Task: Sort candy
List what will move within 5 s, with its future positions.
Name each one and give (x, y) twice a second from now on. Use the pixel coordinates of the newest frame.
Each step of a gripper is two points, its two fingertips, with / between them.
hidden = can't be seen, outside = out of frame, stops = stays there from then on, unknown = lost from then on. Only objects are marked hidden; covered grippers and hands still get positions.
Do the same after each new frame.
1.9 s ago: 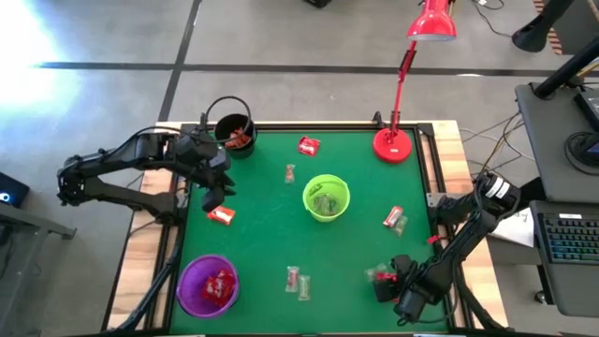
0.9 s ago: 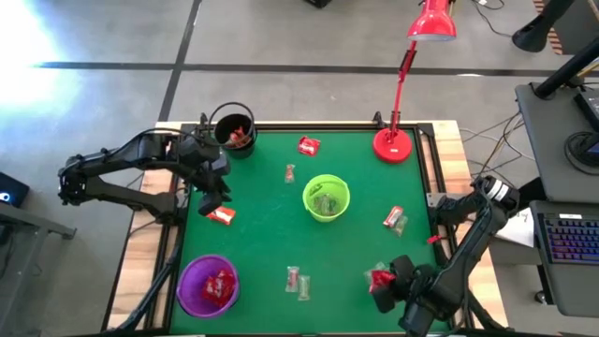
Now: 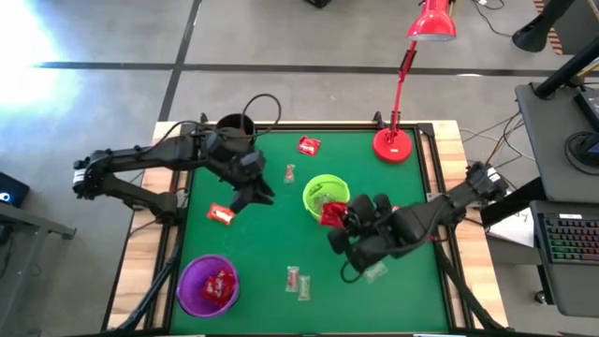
dark red candy packet: (334, 214) (324, 194) (321, 194) (317, 193) (316, 191) (315, 189) (312, 190) (294, 193) (256, 220) (219, 251) (210, 274)
robot's left gripper: (274, 196)/(273, 203) (300, 191)/(298, 198) (313, 185)/(311, 192) (316, 184)/(314, 191) (316, 185)/(316, 186) (315, 188)/(315, 188) (315, 188)/(315, 188) (301, 190)/(301, 190) (253, 219)/(253, 219) (218, 254)/(218, 254) (211, 273)/(211, 273)
robot's right gripper: (341, 213)/(341, 213) (331, 192)/(331, 192) (330, 191)/(330, 190) (323, 191)/(323, 191) (321, 190)/(322, 190) (320, 191)/(321, 190) (318, 194)/(320, 191) (315, 194)/(322, 186) (315, 192)/(321, 182) (316, 188)/(323, 178) (319, 178)/(325, 168)

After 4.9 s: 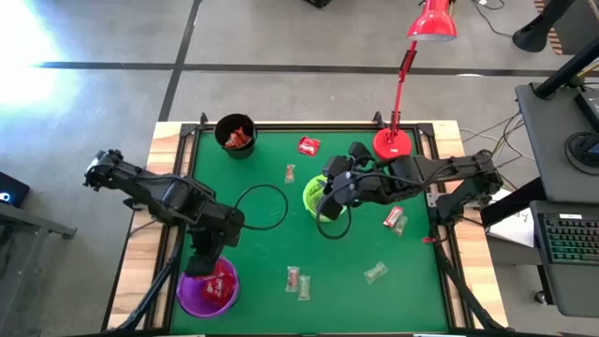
dark red candy packet: (210, 271) (213, 286) (212, 289) (215, 288) stops
robot's left gripper: (211, 269)/(211, 269) (218, 287)/(218, 287) (214, 284)/(214, 284) (210, 281)/(211, 286) (235, 237)/(235, 244) (222, 190)/(223, 197) (216, 162)/(219, 169) (215, 155)/(218, 161) (212, 147)/(216, 153) (213, 146)/(218, 151) (215, 144)/(220, 149)
robot's right gripper: (319, 180)/(325, 170) (320, 179)/(325, 168) (323, 179)/(328, 168) (323, 179)/(328, 168) (323, 166)/(329, 156) (335, 169)/(342, 160) (323, 146)/(330, 137) (310, 112)/(316, 106) (307, 116)/(312, 110) (304, 130)/(306, 124) (303, 139)/(305, 133)

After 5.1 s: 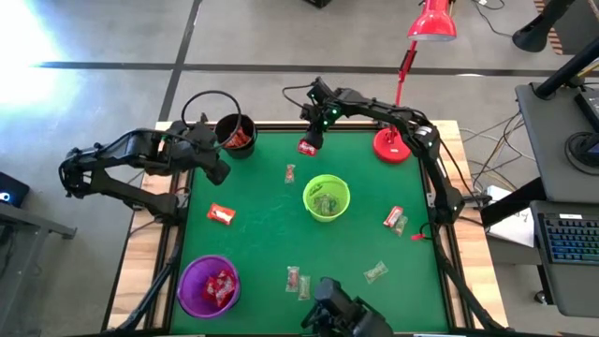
red and white candy packet: (309, 146) (309, 146) (309, 146) (310, 144) (311, 142) (311, 140) (304, 133) (293, 139) (286, 162) (283, 176) (283, 177)
robot's left gripper: (215, 144)/(220, 149) (216, 143)/(221, 148) (217, 143)/(222, 148) (217, 143)/(222, 148) (217, 143)/(222, 148) (217, 143)/(222, 148) (218, 148)/(224, 152) (226, 155)/(234, 161) (250, 173)/(255, 179) (264, 179)/(268, 185) (272, 179)/(276, 186)
robot's right gripper: (304, 139)/(306, 133) (305, 144)/(307, 138) (308, 145)/(310, 139) (309, 146)/(311, 143) (312, 142)/(312, 142) (311, 137)/(311, 137) (303, 129)/(303, 129) (293, 134)/(293, 134) (285, 158)/(285, 158) (283, 174)/(283, 174) (283, 173)/(283, 173)

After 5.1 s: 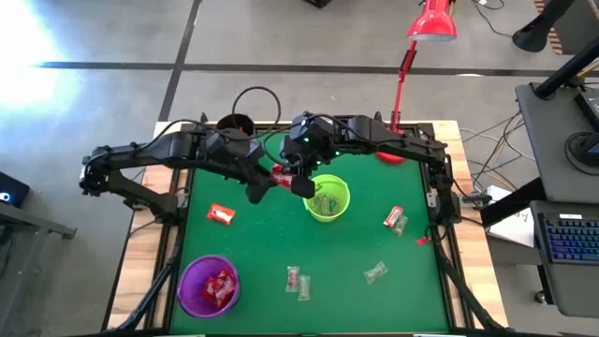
red and white candy packet: (284, 177) (285, 181) (283, 182) (279, 183) (250, 222) (233, 252) (223, 276) (216, 288) stops
robot's left gripper: (274, 176)/(278, 183) (279, 173)/(281, 179) (280, 176)/(280, 176) (275, 179)/(275, 179) (246, 213)/(246, 213) (219, 258)/(219, 258) (200, 287)/(200, 287) (201, 284)/(201, 290) (213, 241)/(214, 248) (217, 198)/(219, 204) (213, 197)/(215, 202)
robot's right gripper: (283, 173)/(283, 173) (284, 175)/(284, 175) (283, 175)/(283, 175) (283, 178)/(283, 171) (294, 174)/(294, 165) (297, 172)/(298, 166) (297, 173)/(298, 166) (301, 174)/(302, 168) (301, 166)/(302, 160) (301, 164)/(303, 152) (307, 137)/(310, 126)

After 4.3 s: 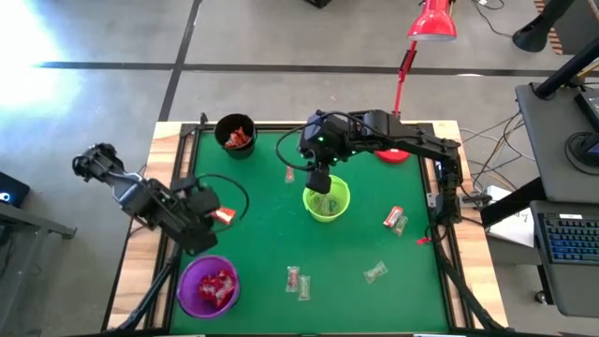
robot's left gripper: (218, 211)/(220, 217) (211, 194)/(213, 200) (216, 201)/(216, 207) (219, 207)/(219, 213) (222, 207)/(222, 213) (226, 207)/(225, 214) (227, 200)/(227, 207) (223, 199)/(224, 206) (225, 215)/(225, 222) (225, 217)/(225, 224) (224, 211)/(224, 218)
robot's right gripper: (303, 169)/(305, 159) (304, 146)/(307, 135) (311, 128)/(315, 117) (313, 124)/(316, 113) (313, 124)/(316, 113) (317, 127)/(320, 117) (318, 128)/(321, 118) (318, 127)/(321, 118) (318, 127)/(321, 119) (318, 128)/(321, 119) (316, 133)/(318, 125)

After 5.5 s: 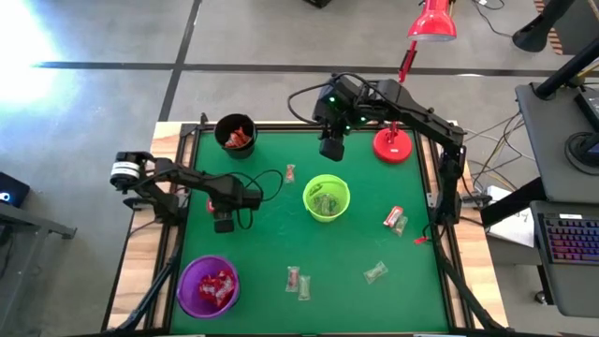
orange candy packet: (220, 207) hidden (236, 184) (237, 147) (237, 136) stops
robot's left gripper: (220, 207)/(221, 212) (228, 210)/(228, 210) (237, 197)/(237, 197) (236, 150)/(236, 150) (232, 127)/(232, 127) (235, 121)/(237, 123) (233, 125)/(237, 130) (230, 130)/(234, 136) (222, 134)/(226, 140) (222, 143)/(226, 149) (223, 136)/(227, 142)
robot's right gripper: (320, 138)/(322, 130) (326, 135)/(328, 127) (327, 131)/(330, 124) (329, 130)/(330, 122) (333, 124)/(334, 116) (341, 115)/(343, 107) (349, 119)/(352, 112) (348, 122)/(353, 116) (349, 160)/(355, 155) (365, 192)/(372, 187) (367, 197)/(372, 192)

